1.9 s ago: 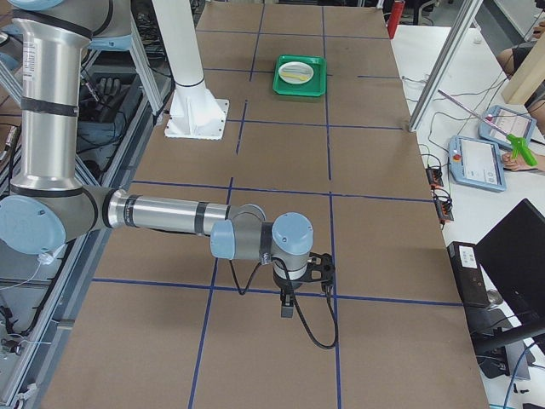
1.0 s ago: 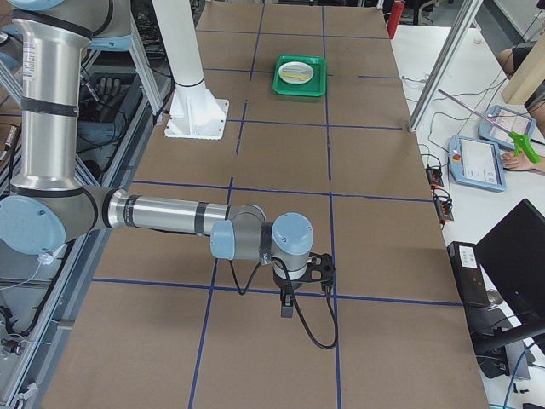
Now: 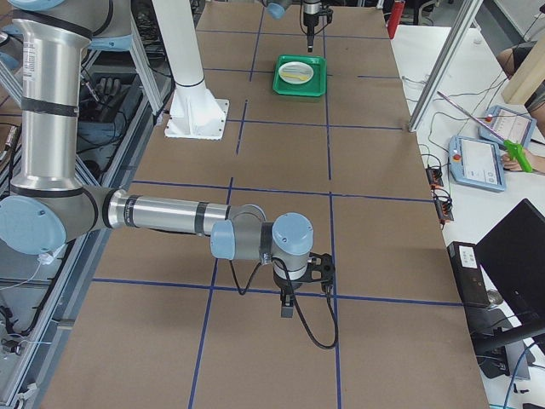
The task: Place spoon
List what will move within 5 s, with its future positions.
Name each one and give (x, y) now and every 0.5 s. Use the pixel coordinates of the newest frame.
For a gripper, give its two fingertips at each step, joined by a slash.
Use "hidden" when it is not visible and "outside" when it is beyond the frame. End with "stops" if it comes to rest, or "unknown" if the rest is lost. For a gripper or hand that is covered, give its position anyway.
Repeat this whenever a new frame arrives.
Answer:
right gripper: (310, 52)/(310, 49) (306, 61)/(306, 59) (301, 70)/(301, 68) (298, 78)/(298, 75) (297, 78)/(297, 76) (296, 79)/(296, 77) (296, 76)/(296, 74) (295, 72)/(295, 70) (295, 72)/(295, 71) (296, 77)/(296, 75) (297, 82)/(297, 80)

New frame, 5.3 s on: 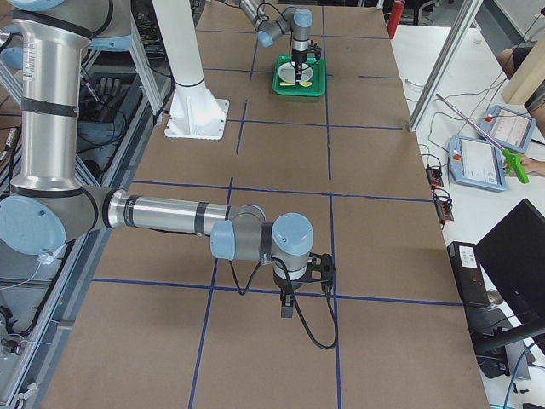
right gripper: (297, 84)/(297, 83) (296, 87)/(296, 85) (296, 85)/(296, 82) (302, 72)/(302, 69) (307, 58)/(307, 56) outside outside outside outside outside outside

